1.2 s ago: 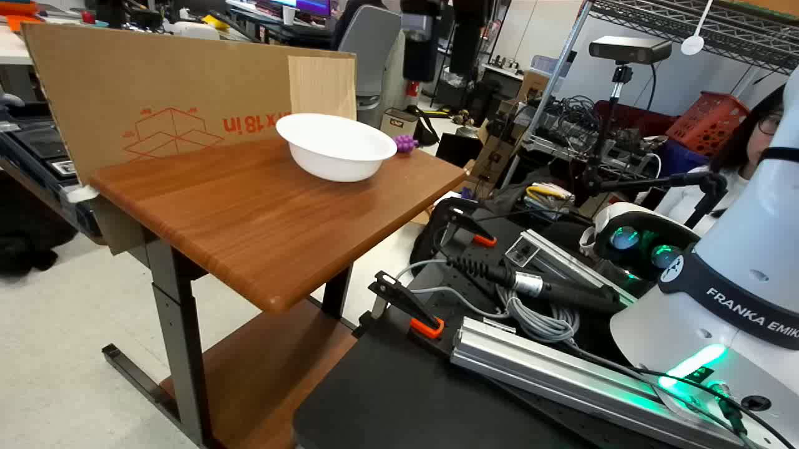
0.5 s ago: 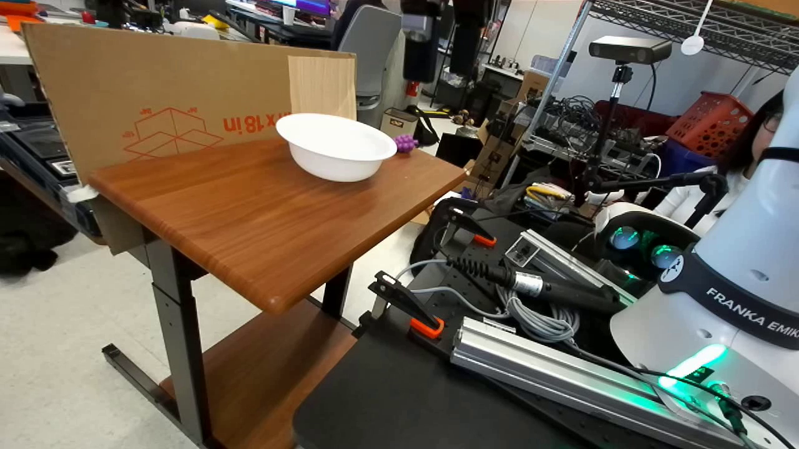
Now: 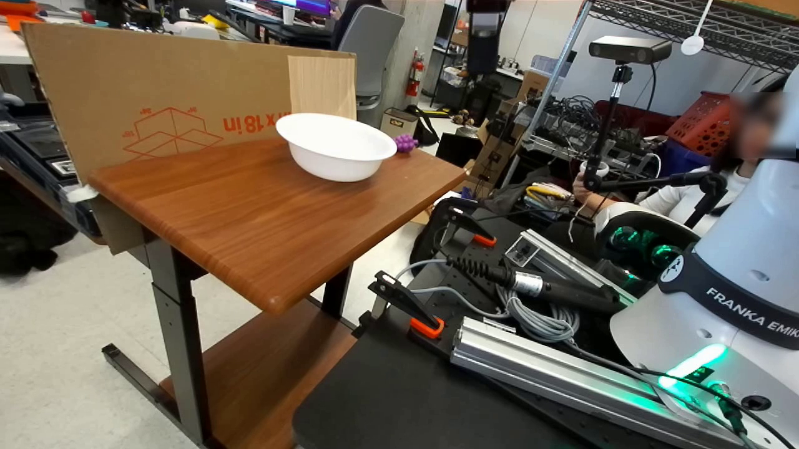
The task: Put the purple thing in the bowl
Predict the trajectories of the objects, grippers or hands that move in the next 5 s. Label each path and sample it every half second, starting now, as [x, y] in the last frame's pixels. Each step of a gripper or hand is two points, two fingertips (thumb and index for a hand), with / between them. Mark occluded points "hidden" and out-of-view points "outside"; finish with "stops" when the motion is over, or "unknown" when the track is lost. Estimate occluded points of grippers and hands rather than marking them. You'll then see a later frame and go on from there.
human hand: [587, 176]/[577, 180] [565, 190]/[554, 194] [544, 203]/[532, 206] [567, 184]/[557, 187] [560, 194]/[550, 197] [544, 212]/[533, 216] outside outside outside [552, 237]/[541, 239] outside
gripper: [481, 59]/[483, 71] [493, 22]/[521, 24] [479, 30]/[483, 29] [450, 48]/[439, 49] [445, 50]/[435, 50] [441, 74]/[444, 82] [439, 97]/[429, 101] [427, 111]/[415, 118] [402, 111]/[383, 114] [386, 124]/[360, 125] [401, 131]/[382, 137]

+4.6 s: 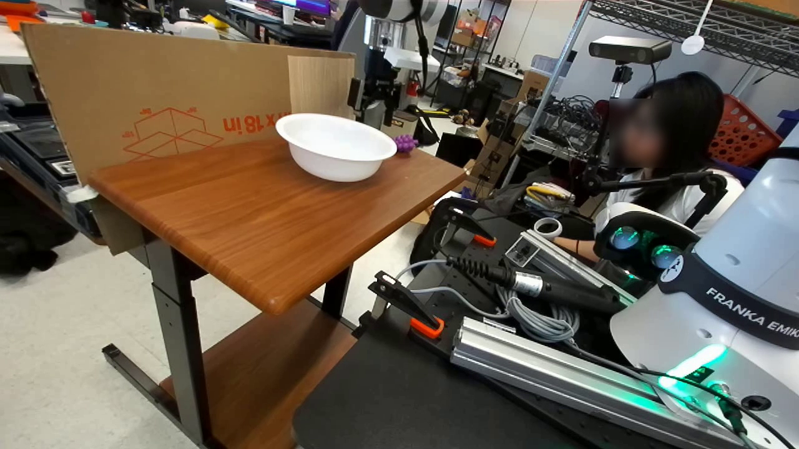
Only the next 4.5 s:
purple toy grapes: [401, 143] [401, 143] [401, 143] [398, 146] [393, 136] [374, 127] [346, 118] [318, 109] [336, 137] [350, 157]
human hand: [552, 237]/[541, 239] outside outside outside [573, 216]/[559, 220] [570, 221]/[557, 225] [566, 231]/[553, 234] [561, 240]/[548, 243] [569, 225]/[555, 227] [574, 213]/[559, 216]
gripper: [387, 125]/[361, 127] [405, 133]/[388, 140] [417, 146]/[409, 152] [419, 155]/[416, 157] [415, 146]/[414, 147] [414, 120]/[413, 121] [399, 95]/[399, 96] [352, 113]/[352, 114] [364, 152]/[363, 153] [374, 137]/[368, 146]

